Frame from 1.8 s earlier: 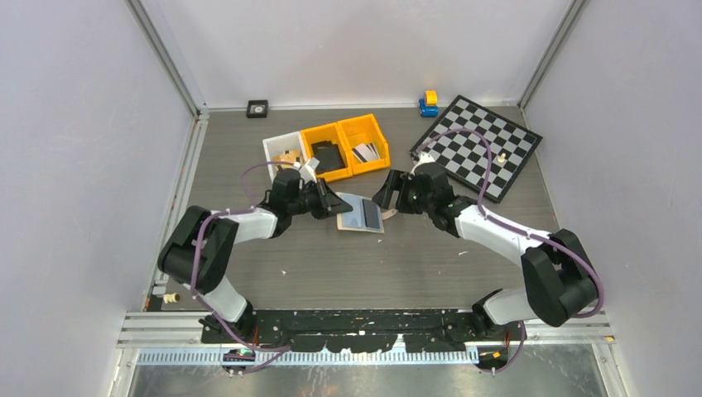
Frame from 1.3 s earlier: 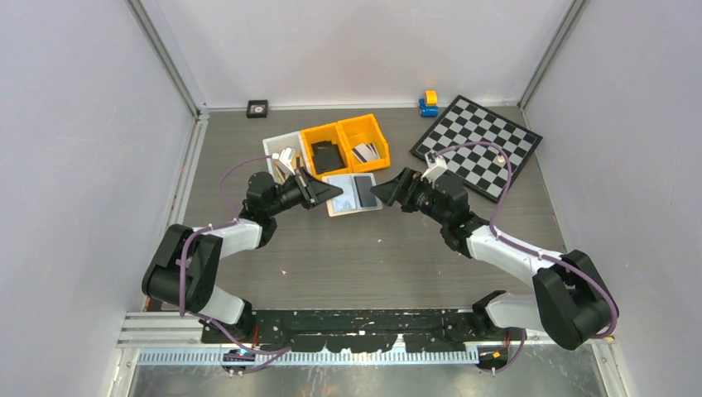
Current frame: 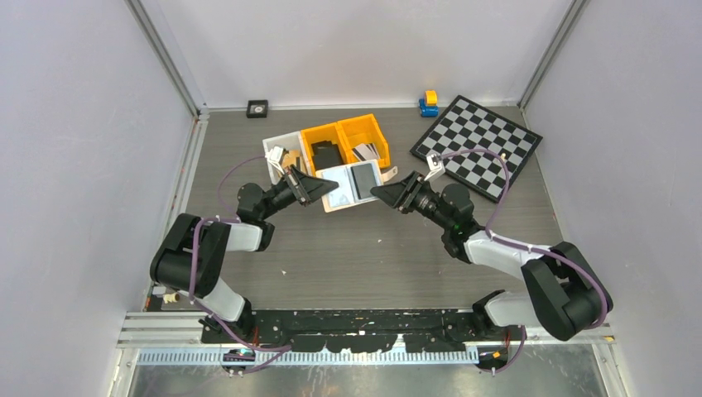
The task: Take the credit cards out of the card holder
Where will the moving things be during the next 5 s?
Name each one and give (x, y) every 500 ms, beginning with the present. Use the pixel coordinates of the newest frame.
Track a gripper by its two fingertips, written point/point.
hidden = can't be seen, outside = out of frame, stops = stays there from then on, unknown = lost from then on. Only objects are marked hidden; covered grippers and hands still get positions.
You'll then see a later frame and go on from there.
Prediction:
beige card holder with blue sleeves: (350, 185) (353, 188) (354, 189) (365, 187) (367, 189) (360, 189) (359, 190) (358, 190) (358, 191) stops
black credit card: (365, 181) (367, 183) (367, 185) (377, 185) (379, 186) (372, 186) (371, 187) (370, 187) (369, 189) stops
robot's left gripper: (338, 184)/(338, 183) (340, 187)/(340, 186) (341, 188)/(341, 187) (328, 188)/(334, 186) (333, 196)/(340, 196) (356, 205)/(360, 205) (358, 202)/(359, 202) (350, 202)/(353, 201) (347, 197)/(350, 197) (355, 202)/(357, 201) (359, 201)/(360, 200)

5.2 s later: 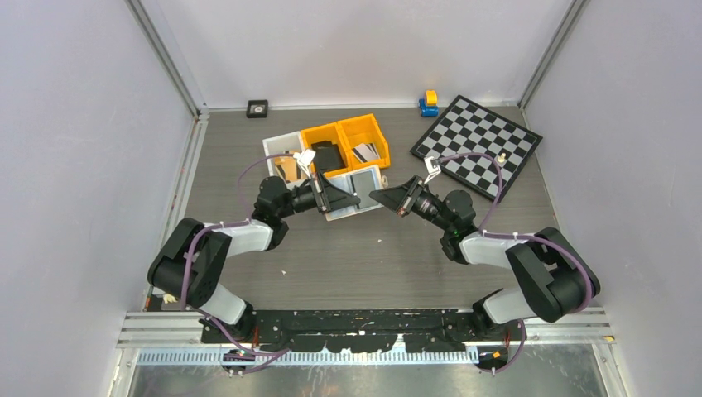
beige card holder with blue sleeves: (353, 193) (355, 194) (360, 193) (359, 192) (358, 191) (358, 191) (358, 190) (363, 187) (378, 185) (395, 185) (398, 187)
black credit card: (364, 190) (366, 191) (365, 191) (365, 189) (365, 188) (365, 188) (365, 187) (363, 186) (356, 184) (342, 164) (336, 159)
robot's left gripper: (360, 199)/(360, 199) (360, 200)/(360, 200) (359, 199)/(359, 199) (360, 199)/(360, 199) (359, 196)/(359, 196) (359, 195)/(359, 195) (358, 194)/(358, 194) (355, 193)/(355, 192) (349, 192)/(349, 191) (338, 172)/(339, 172) (324, 154)/(325, 153)
robot's right gripper: (371, 193)/(371, 194) (374, 194)/(375, 194) (377, 190)/(378, 190) (376, 189)/(376, 189) (377, 188)/(377, 188) (377, 187)/(377, 187) (378, 186)/(378, 186) (383, 184)/(383, 184) (397, 183)/(397, 183) (411, 185)/(411, 185) (412, 187)/(412, 187)

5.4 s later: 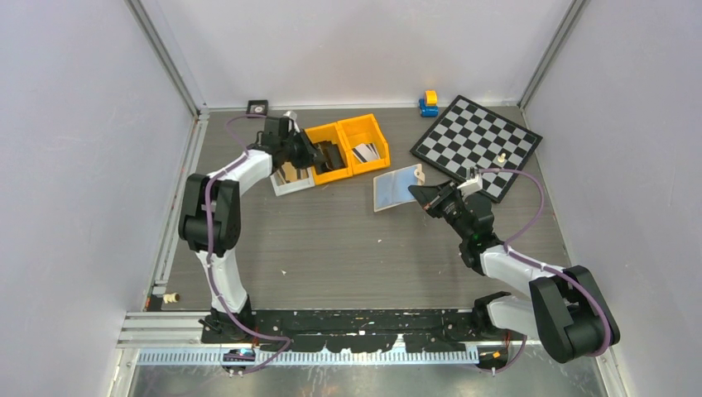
beige card holder with blue sleeves: (398, 188) (396, 189) (383, 187) (383, 182) (387, 178) (386, 176) (382, 177) (377, 179) (375, 182) stops
robot's left gripper: (323, 160)/(326, 159) (322, 166)/(344, 160) (327, 201)/(347, 197) (332, 198)/(349, 196) (338, 199)/(353, 196) (347, 196)/(358, 195) (352, 196)/(359, 196) (360, 195)/(362, 195) stops
robot's right gripper: (412, 187)/(412, 187) (411, 187)/(411, 187) (399, 185)/(399, 185) (404, 175)/(405, 175) (408, 181)/(409, 181) (407, 178)/(407, 178) (404, 177)/(404, 177) (400, 178)/(400, 178) (396, 183)/(396, 183) (393, 183)/(394, 186) (387, 185)/(388, 187)

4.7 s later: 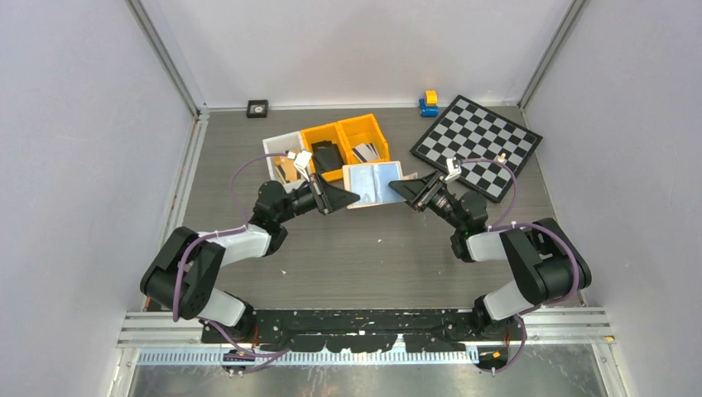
beige card holder with blue sleeves: (373, 184) (372, 185) (374, 187) (376, 192) (375, 205) (374, 216) stops
robot's left gripper: (359, 196)/(359, 196) (358, 197)/(359, 197) (359, 197)/(361, 197) (357, 192)/(357, 192) (356, 200)/(356, 200) (355, 211)/(356, 211) stops
robot's right gripper: (390, 183)/(391, 186) (386, 185)/(386, 185) (386, 189)/(386, 189) (385, 191)/(385, 191) (392, 188)/(405, 198) (406, 182)/(423, 192) (381, 203)/(388, 206) (367, 204)/(381, 212) (358, 209)/(373, 216) (364, 211)/(376, 215) (367, 213)/(380, 217)

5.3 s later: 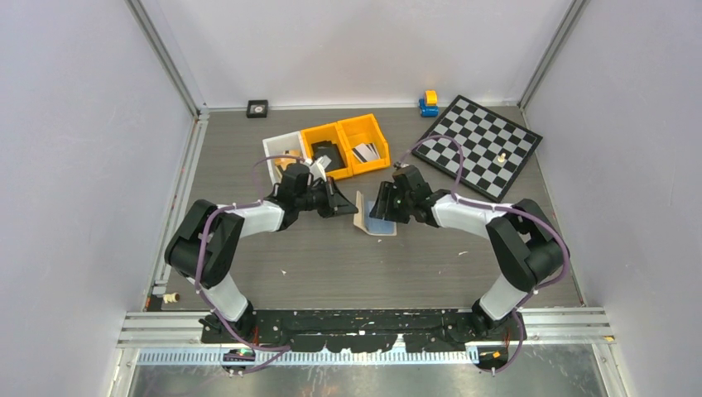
robot's right gripper: (372, 215)/(385, 217) (374, 205)/(387, 207) (361, 213)/(378, 215) (365, 214)/(372, 215) (364, 216)/(380, 218) (367, 210)/(381, 216) (371, 208)/(381, 214) (377, 211)/(384, 214) (376, 210)/(386, 215) (375, 204)/(383, 211) (374, 199)/(382, 209)

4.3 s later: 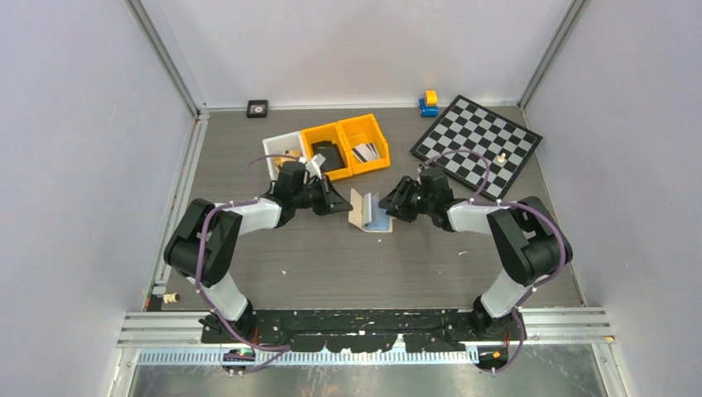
robot's left gripper: (352, 208)/(352, 207) (350, 210)/(350, 209) (349, 210)/(350, 209) (342, 215)/(352, 211) (342, 216)/(358, 214) (321, 209)/(328, 206) (353, 201)/(358, 203) (374, 216)/(379, 216) (355, 218)/(359, 217) (357, 220)/(361, 217) (361, 218)/(362, 217)
robot's right gripper: (377, 205)/(386, 212) (374, 199)/(381, 209) (376, 203)/(380, 208) (374, 210)/(374, 210) (372, 212)/(372, 212) (373, 203)/(373, 203) stops

